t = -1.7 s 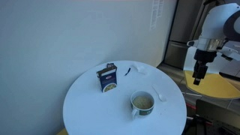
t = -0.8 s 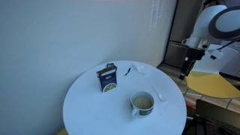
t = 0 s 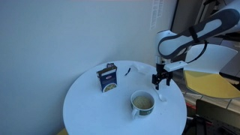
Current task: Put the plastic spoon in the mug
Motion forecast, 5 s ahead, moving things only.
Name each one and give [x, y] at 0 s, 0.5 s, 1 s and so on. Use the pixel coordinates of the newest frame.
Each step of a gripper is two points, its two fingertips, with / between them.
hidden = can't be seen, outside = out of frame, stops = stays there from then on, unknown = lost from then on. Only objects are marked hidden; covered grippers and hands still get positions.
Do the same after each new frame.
white plastic spoon: [160, 95] [160, 95] [160, 95] [160, 95] [160, 95] [160, 95] [159, 95] [159, 90] [156, 79] [149, 79] [144, 83]
gripper: [167, 86]/[158, 89] [166, 86]/[156, 89] [165, 86]/[154, 89] [164, 85]/[152, 88] [162, 86]/[150, 88] [161, 88]/[152, 90] [157, 89]/[154, 90] [155, 86]/[154, 86] [154, 69]/[152, 69] [141, 71]/[140, 71] [140, 72]/[139, 73]

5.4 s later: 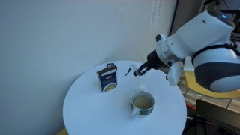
white plastic spoon: [141, 83] [139, 91] [139, 99] [140, 100] [139, 100] [138, 105] [139, 105] [142, 102] [145, 96] [143, 96] [142, 100]
gripper: [135, 73]/[134, 74] [133, 81]/[132, 82] [132, 92]/[131, 93] [132, 91]/[132, 93] [132, 89]/[131, 91] [130, 98]/[129, 100] [130, 95]/[130, 97] [135, 95]/[135, 96] [140, 84]/[139, 85] [137, 83]/[136, 85] [135, 94]/[134, 95]

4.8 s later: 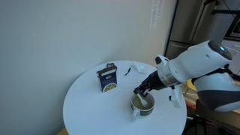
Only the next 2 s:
gripper: [136, 90]/[135, 92] [136, 91]/[133, 97] [142, 92]/[136, 104] [160, 84]/[154, 93] [169, 70]/[162, 77]

